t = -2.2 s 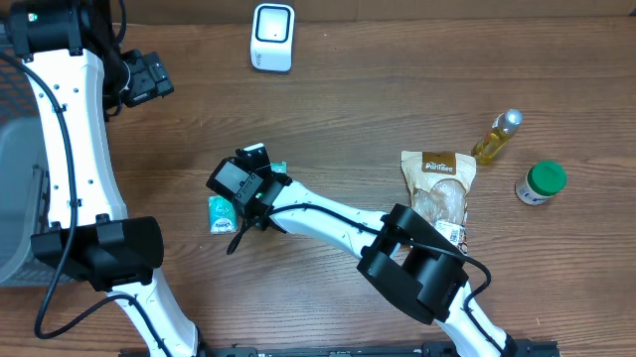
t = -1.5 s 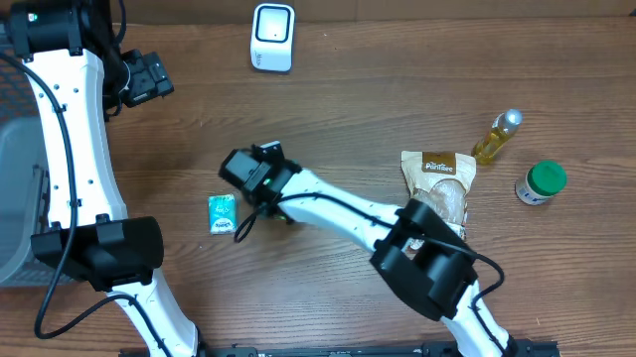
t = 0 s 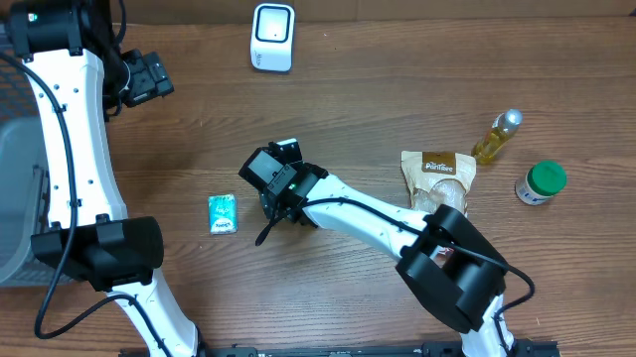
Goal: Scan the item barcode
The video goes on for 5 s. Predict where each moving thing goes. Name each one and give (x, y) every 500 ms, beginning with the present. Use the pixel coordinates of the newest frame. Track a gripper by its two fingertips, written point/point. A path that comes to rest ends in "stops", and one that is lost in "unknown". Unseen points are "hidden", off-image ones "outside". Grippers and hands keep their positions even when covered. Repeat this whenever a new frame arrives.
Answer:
large teal wipes packet: hidden hidden (299, 200) (313, 198) (322, 196) (320, 197) (321, 200) (318, 189) (283, 211) (277, 224) (276, 227)
robot's right gripper: (277, 197)/(312, 187) (277, 203)/(306, 195) (284, 208)/(303, 202) (304, 200)/(339, 194) (299, 195)/(342, 184) (303, 199)/(333, 189) (308, 199)/(333, 190) (309, 189)/(330, 186) (285, 192)/(297, 192) (275, 202)/(297, 198) (278, 222)/(309, 217)

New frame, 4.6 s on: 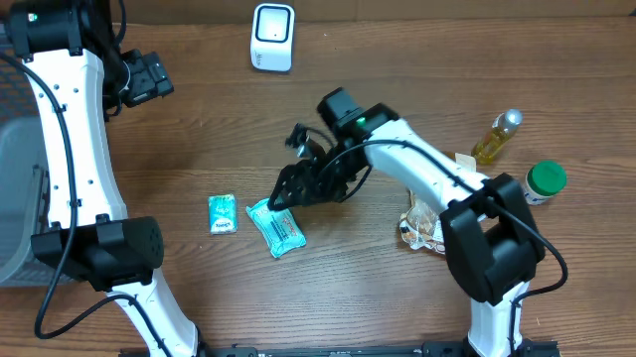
large teal wipes packet: (276, 227) (276, 227) (276, 227) (276, 227) (276, 227) (275, 227) (274, 227) (271, 225) (286, 207) (321, 169) (359, 159)
robot's right gripper: (274, 209)/(303, 203) (277, 226)/(309, 220) (284, 229)/(309, 224) (282, 232)/(307, 227) (279, 235)/(303, 229) (278, 241)/(301, 236) (280, 241)/(297, 237) (276, 238)/(293, 234) (296, 235)/(296, 235) (349, 182)/(349, 182) (378, 178)/(378, 178)

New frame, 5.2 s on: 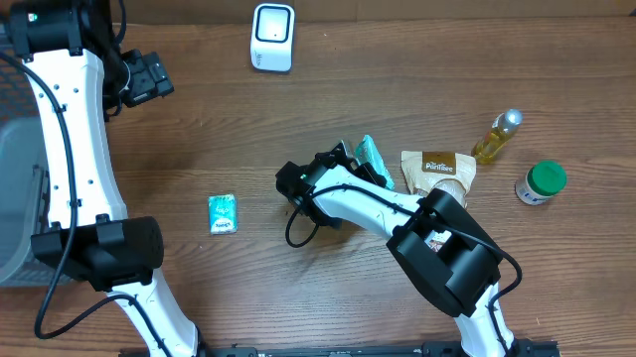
large teal wipes packet: (374, 164) (370, 163) (369, 165) (356, 179) (355, 180) (355, 181) (342, 188) (310, 190) (297, 193) (297, 193) (299, 201)
robot's right gripper: (385, 182)/(385, 182) (379, 183)/(381, 181) (370, 190)/(381, 183) (347, 202)/(358, 195) (356, 171)/(366, 168) (386, 158)/(387, 158) (369, 188)/(371, 188) (324, 207)/(329, 207) (279, 224)/(286, 222) (293, 156)/(294, 155) (312, 176)/(312, 176)

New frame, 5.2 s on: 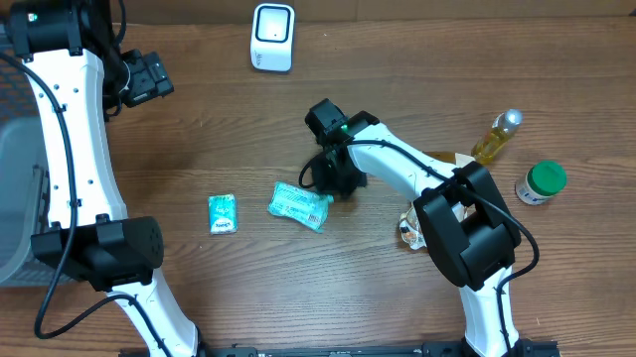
large teal wipes packet: (300, 206) (280, 206) (272, 205) (272, 205) (272, 205) (271, 206) (269, 206) (275, 198) (291, 191) (299, 202) (323, 195)
robot's right gripper: (331, 193)/(331, 193) (297, 231)/(300, 230) (303, 222)/(318, 220) (294, 188)/(317, 187) (285, 187)/(306, 185) (281, 192)/(296, 189) (286, 192)/(290, 191) (291, 181)/(292, 180) (307, 176)/(308, 176) (312, 182)/(313, 181) (332, 163)/(333, 163)

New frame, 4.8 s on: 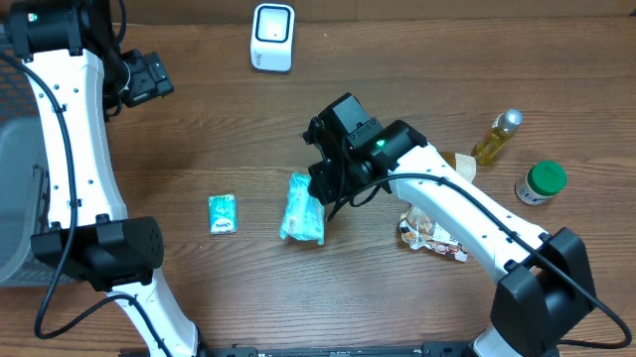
large teal wipes packet: (303, 208) (297, 109) (267, 22) (270, 15) (279, 3) (272, 4) (265, 15) (265, 16) (274, 4) (277, 6) (272, 15)
robot's right gripper: (319, 192)/(319, 192) (316, 50)/(316, 49) (277, 12)/(277, 12) (284, 2)/(285, 2) outside (288, 7)/(289, 7) (283, 23)/(283, 23) (275, 16)/(276, 15) outside (293, 12)/(294, 11) (282, 22)/(282, 22)

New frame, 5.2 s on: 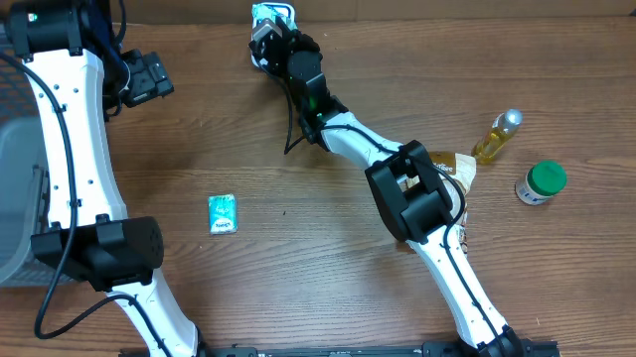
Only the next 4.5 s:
large teal wipes packet: (270, 19) (308, 63) (352, 159) (374, 213) (376, 218) (381, 223) (398, 227) (408, 230) stops
beige and brown snack pouch: (437, 205) (437, 205) (437, 205) (437, 205) (437, 205) (443, 208) (456, 214) (464, 217) stops
robot's right gripper: (280, 22)/(280, 22) (304, 31)/(304, 31) (365, 173)/(365, 173) (362, 193)/(406, 182) (329, 195)/(375, 192) (339, 203)/(342, 204) (388, 209)/(397, 210) (330, 199)/(341, 200) (252, 190)/(272, 189) (220, 210)/(242, 205)

